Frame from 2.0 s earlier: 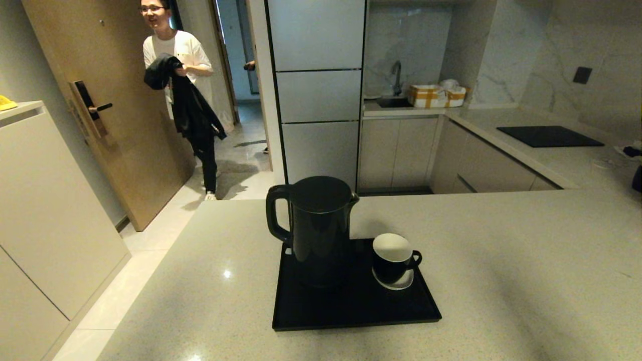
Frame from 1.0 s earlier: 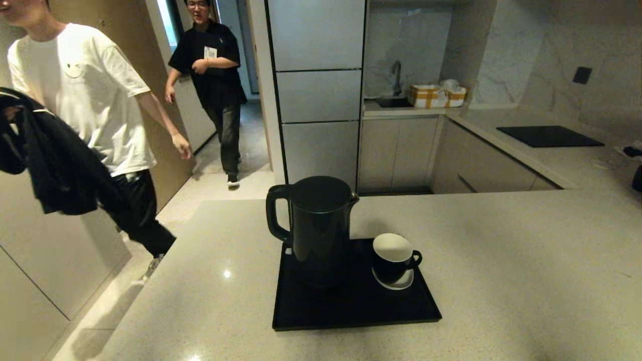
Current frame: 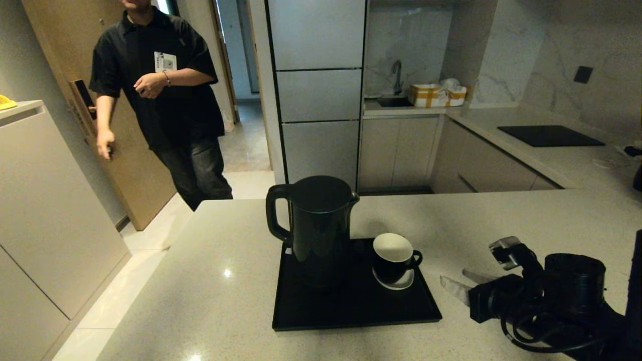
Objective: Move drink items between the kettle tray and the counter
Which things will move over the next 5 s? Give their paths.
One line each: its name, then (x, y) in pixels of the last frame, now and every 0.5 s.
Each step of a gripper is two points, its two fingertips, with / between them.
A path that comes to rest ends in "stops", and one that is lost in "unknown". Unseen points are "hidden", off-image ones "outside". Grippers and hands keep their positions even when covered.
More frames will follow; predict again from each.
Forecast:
robot's right gripper: (440, 284)/(462, 275) (434, 282)/(465, 272) (425, 277)/(458, 266) (407, 278)/(439, 263) (399, 279)/(432, 263) (401, 281)/(434, 264) (405, 295)/(439, 275) (395, 307)/(428, 285) (383, 297)/(416, 277) (378, 282)/(411, 264) (379, 279)/(413, 263)

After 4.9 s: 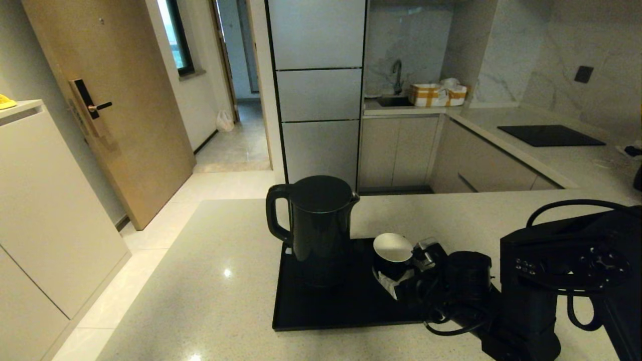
black mug with white interior: (395, 259) (396, 259) (396, 259) (397, 259) (397, 259) (396, 258) (397, 257) (412, 255) (437, 251) (460, 250) (474, 258)
robot's right gripper: (379, 280)/(413, 263) (378, 277)/(413, 260) (374, 273)/(408, 257) (373, 273)/(407, 257) (370, 268)/(403, 253) (372, 267)/(401, 254) (373, 267)/(401, 254) (376, 262)/(406, 249) (394, 253)/(426, 243) (447, 253)/(481, 251) (456, 266)/(491, 265)

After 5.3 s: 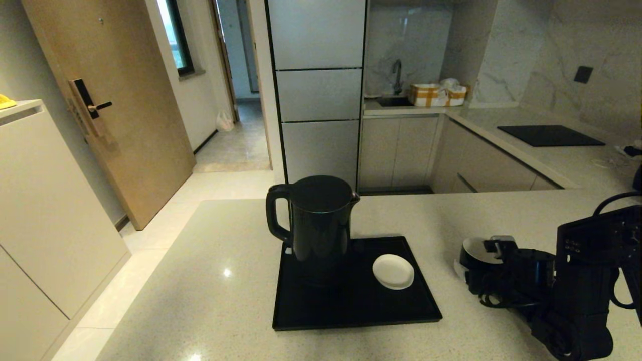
robot's right gripper: (456, 271)/(491, 269) (458, 275)/(491, 273) (457, 276)/(495, 274) (461, 279)/(501, 278) (456, 274)/(496, 272) (453, 275)/(493, 272) (448, 276)/(488, 272) (450, 280)/(491, 275) stops

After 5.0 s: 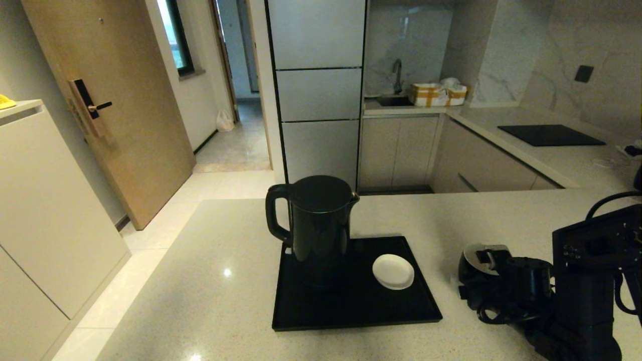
robot's right gripper: (451, 283)/(494, 278) (444, 285)/(488, 279) (446, 291)/(491, 285) (443, 291)/(490, 286) (445, 296)/(494, 292) (462, 284)/(494, 284) (540, 221)/(542, 221) outside outside outside outside

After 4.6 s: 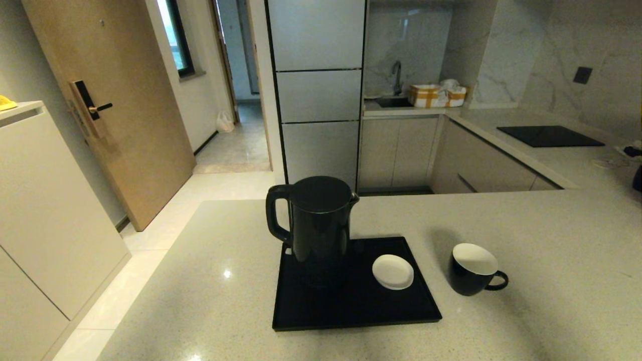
robot's left gripper: outside outside outside (67, 288)/(69, 289) (206, 261)/(223, 269) (246, 221)/(277, 231) (253, 214)/(289, 225) (256, 211)/(293, 223) (247, 205)/(281, 218) (250, 190)/(282, 203) (264, 199)/(295, 214)

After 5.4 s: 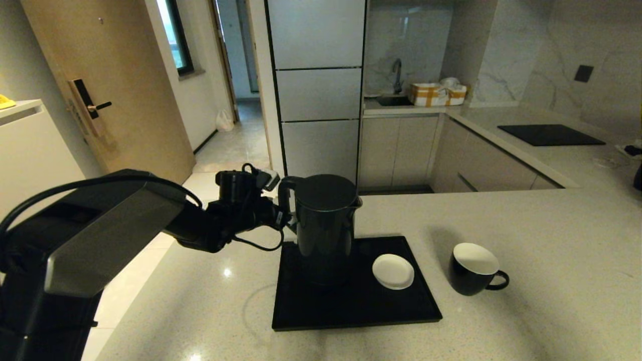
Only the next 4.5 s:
dark electric kettle: (323, 230) (325, 230) (325, 230) (322, 237) (321, 248) (327, 251) (318, 239) (296, 233) (270, 234) (244, 235)
robot's left gripper: (271, 199)/(301, 213) (282, 198)/(305, 209) (292, 202)/(299, 205) (286, 213)/(293, 216) (276, 233)/(284, 237) (284, 232)/(292, 236) (277, 210)/(285, 212) (259, 202)/(268, 203) (221, 202)/(229, 202) (196, 214)/(205, 213)

